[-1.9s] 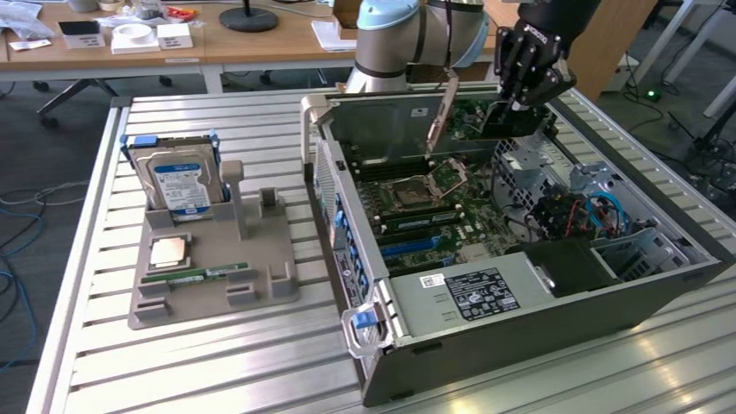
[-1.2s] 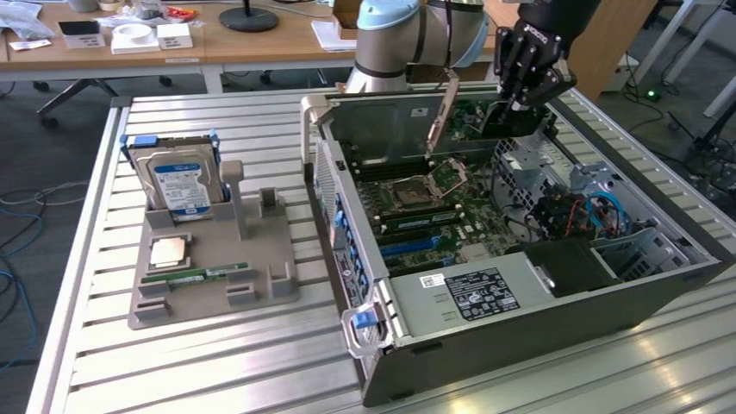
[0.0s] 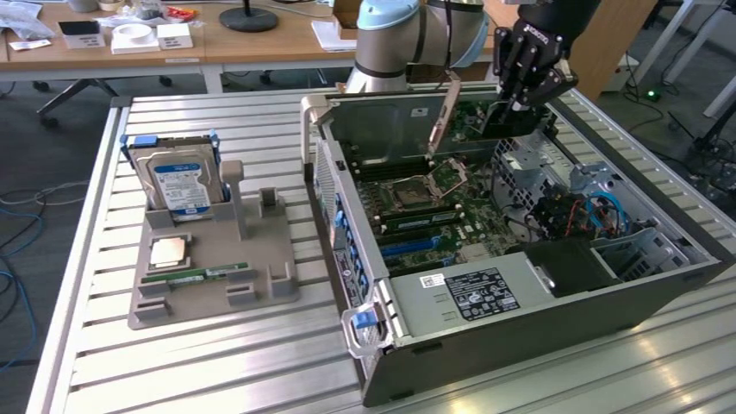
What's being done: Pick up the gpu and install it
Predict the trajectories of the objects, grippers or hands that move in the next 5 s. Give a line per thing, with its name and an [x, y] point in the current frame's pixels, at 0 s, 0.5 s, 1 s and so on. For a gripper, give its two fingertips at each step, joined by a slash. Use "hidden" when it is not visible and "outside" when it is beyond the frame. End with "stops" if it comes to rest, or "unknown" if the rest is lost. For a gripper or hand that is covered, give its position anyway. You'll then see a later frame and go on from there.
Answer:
graphics card with metal bracket: [490, 118] [490, 118] [489, 120] [489, 122] [485, 124] [485, 125] [484, 126] [483, 127] stops
gripper: [499, 110]/[506, 117] [499, 110]/[506, 118] [499, 110]/[506, 118] [498, 113]/[504, 120] [494, 116]/[501, 123] [494, 116]/[500, 123] [493, 118]/[499, 126] [492, 119]/[498, 127] stops

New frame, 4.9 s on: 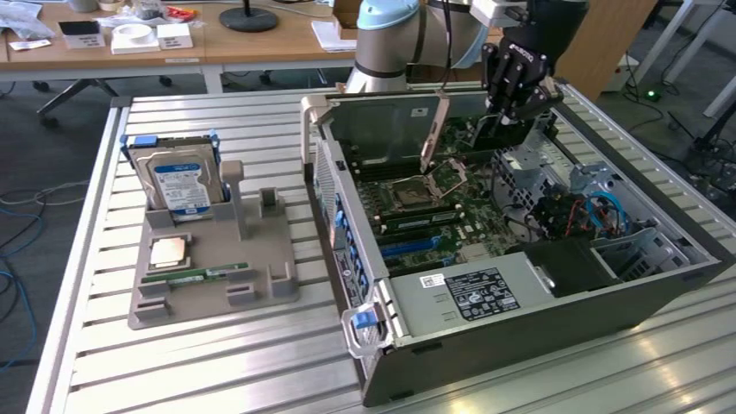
graphics card with metal bracket: [480, 131] [478, 133] [475, 135] [471, 138] [471, 140] [470, 142] [469, 144] stops
gripper: [489, 123]/[495, 130] [488, 124]/[494, 132] [486, 127]/[491, 134] [482, 131]/[488, 139] [479, 135]/[484, 143] [478, 137]/[483, 144] [479, 139]/[484, 147] [481, 141]/[486, 149] stops

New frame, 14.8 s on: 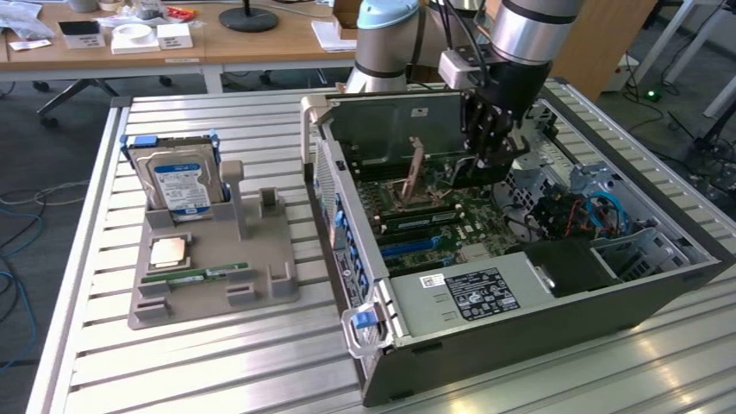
graphics card with metal bracket: [457, 169] [456, 170] [455, 172] [454, 173] [453, 174] [451, 176] [448, 179] [447, 182] [447, 185] stops
gripper: [468, 162]/[473, 170] [467, 163]/[472, 171] [468, 165]/[473, 173] [466, 166]/[471, 174] [466, 167]/[470, 175] [463, 169]/[468, 177] [462, 172]/[466, 180] [460, 175]/[464, 183] [460, 177]/[465, 186] [461, 181]/[466, 189] [459, 183]/[463, 192]

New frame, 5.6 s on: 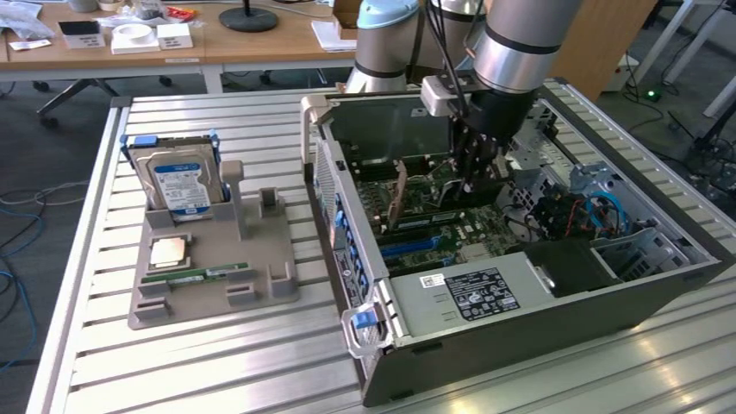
graphics card with metal bracket: [443, 192] [439, 194] [434, 195] [430, 195] [429, 198] [427, 201] [425, 204] [425, 206] [425, 209] stops
gripper: [456, 185]/[461, 194] [455, 185]/[459, 194] [449, 186]/[453, 195] [444, 187]/[448, 196] [443, 188]/[447, 197] [440, 191]/[445, 200] [439, 193]/[443, 202] [440, 198]/[445, 207] [441, 201]/[445, 210] stops

